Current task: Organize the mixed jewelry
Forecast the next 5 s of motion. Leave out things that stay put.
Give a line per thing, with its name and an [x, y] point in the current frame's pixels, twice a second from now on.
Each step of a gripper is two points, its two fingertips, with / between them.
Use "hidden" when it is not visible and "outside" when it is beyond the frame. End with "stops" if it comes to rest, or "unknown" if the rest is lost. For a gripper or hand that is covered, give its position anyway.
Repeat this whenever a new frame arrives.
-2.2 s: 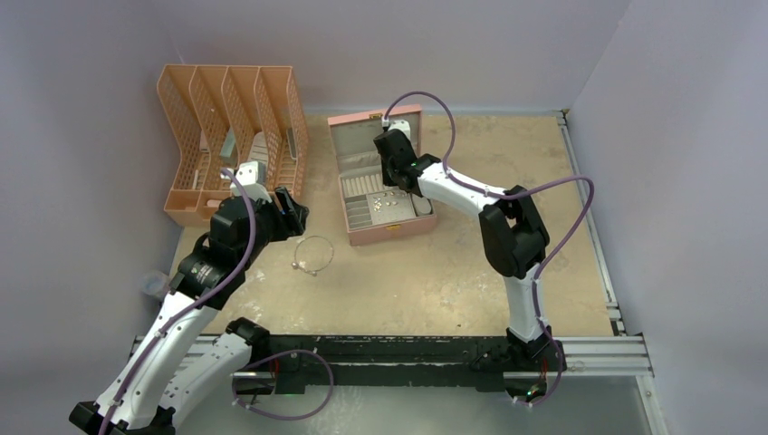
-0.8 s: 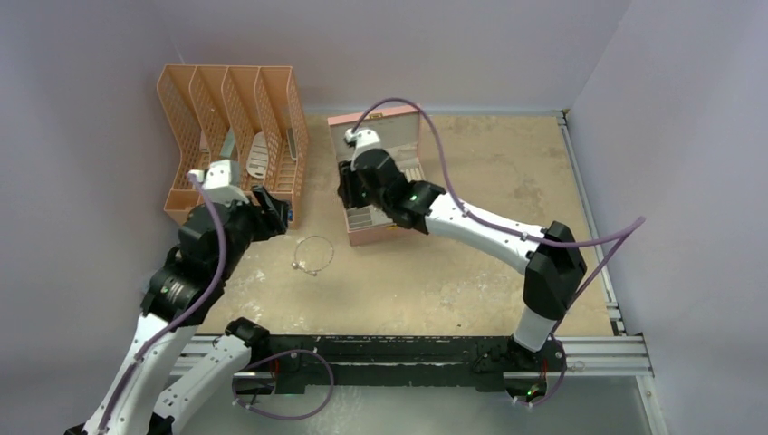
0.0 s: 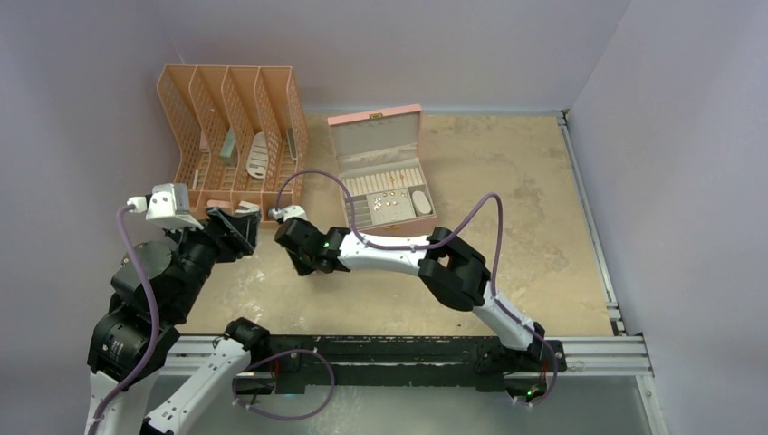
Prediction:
thin silver hoop bangle: hidden hidden hidden hidden [335, 253] [344, 255] [346, 254] [348, 257] [346, 244] [346, 225] [349, 213]
robot's left gripper: [231, 214]/[258, 211] [234, 217]/[261, 214] [235, 217]/[261, 214] [238, 225]/[261, 222] [262, 243]/[279, 231] [309, 253]/[326, 239] [331, 252]/[338, 247] [339, 248]/[340, 247] [339, 226]/[340, 226] [338, 207]/[339, 207] [336, 202]/[337, 202]
robot's right gripper: [301, 265]/[303, 264] [301, 268]/[306, 264] [305, 267]/[305, 267] [318, 272]/[318, 272] [324, 269]/[324, 269] [334, 275]/[334, 275] [335, 274]/[335, 274] [336, 279]/[338, 275] [338, 266]/[350, 249] [363, 229]/[377, 227] [367, 221]/[379, 222]

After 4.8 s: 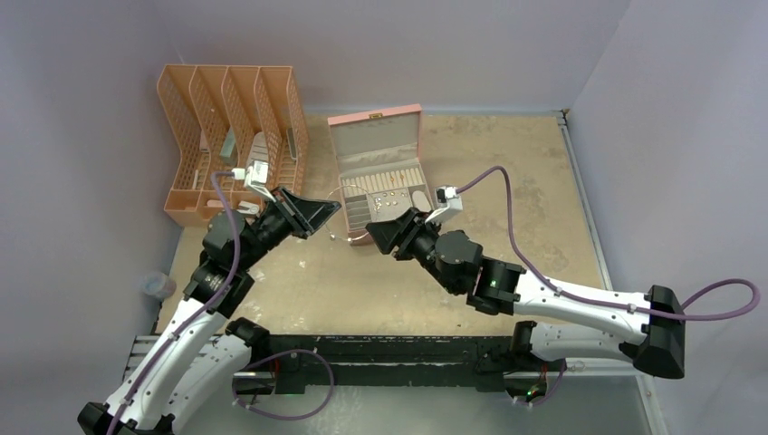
thin silver hoop bangle: [348, 215] [350, 210] [350, 189] [352, 163] [360, 155] [368, 147] [371, 140] [370, 137] [369, 139] stops
robot's left gripper: [338, 202]/[338, 202] [336, 201]/[337, 200] [326, 200]/[337, 199] [295, 187]/[314, 183] [297, 189]/[317, 184] [301, 193]/[320, 188] [302, 194]/[322, 190] [302, 194]/[322, 190] [302, 194]/[322, 190] [304, 195]/[324, 191] [309, 199]/[329, 196]
robot's right gripper: [368, 223]/[381, 224] [371, 212]/[375, 212] [380, 196]/[380, 196] [371, 164]/[371, 164] [382, 150]/[382, 150] [388, 140]/[388, 140] [386, 135]/[386, 135] [388, 132]/[388, 132] [390, 134]/[391, 134] [391, 130]/[398, 129] [401, 139]/[409, 143]

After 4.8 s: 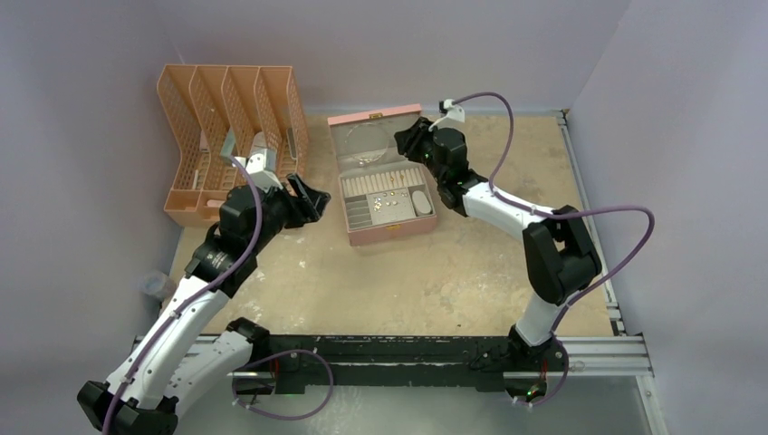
robot's left gripper: [307, 198]/[328, 195] [310, 202]/[330, 199] [323, 203]/[342, 204] [353, 188]/[371, 194] [373, 147]/[388, 154] [373, 151]/[386, 157] [367, 164]/[376, 169] [367, 161]/[371, 163] [370, 155]/[371, 156] stops
robot's right gripper: [398, 134]/[407, 136] [399, 141]/[406, 148] [395, 145]/[401, 152] [387, 150]/[392, 156] [380, 156]/[382, 159] [381, 160]/[381, 160] stops

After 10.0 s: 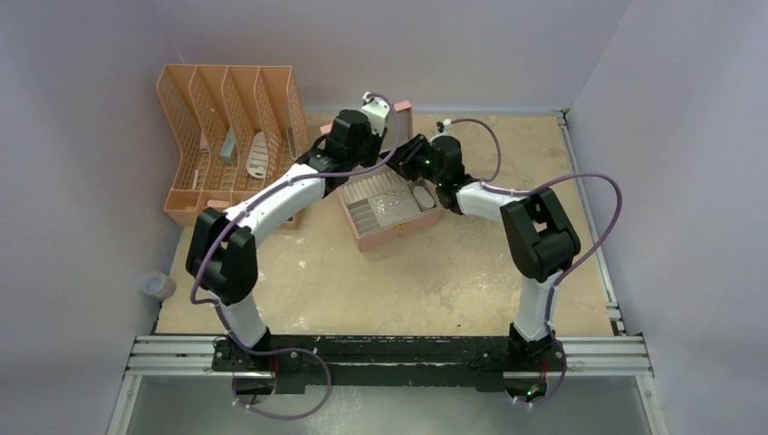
pink jewelry box: [380, 177] [380, 177] [380, 177] [383, 182] [386, 187] [389, 195] stops
robot's left gripper: [371, 146]/[378, 149] [365, 121]/[392, 134] [340, 110]/[368, 119] [350, 111]/[375, 126] [357, 121]/[374, 131] [360, 168]/[376, 175] [349, 211]/[369, 212] [347, 228]/[366, 222] [347, 230]/[364, 223] [348, 230]/[365, 224] [316, 206]/[340, 202]
robot's right gripper: [382, 155]/[386, 159] [390, 146]/[399, 155] [402, 158]/[414, 167] [401, 177]/[413, 185] [403, 177]/[413, 185] [412, 177]/[423, 185] [422, 178]/[438, 185] [427, 173]/[444, 179] [431, 188]/[442, 193] [431, 190]/[439, 194] [464, 163]/[485, 175]

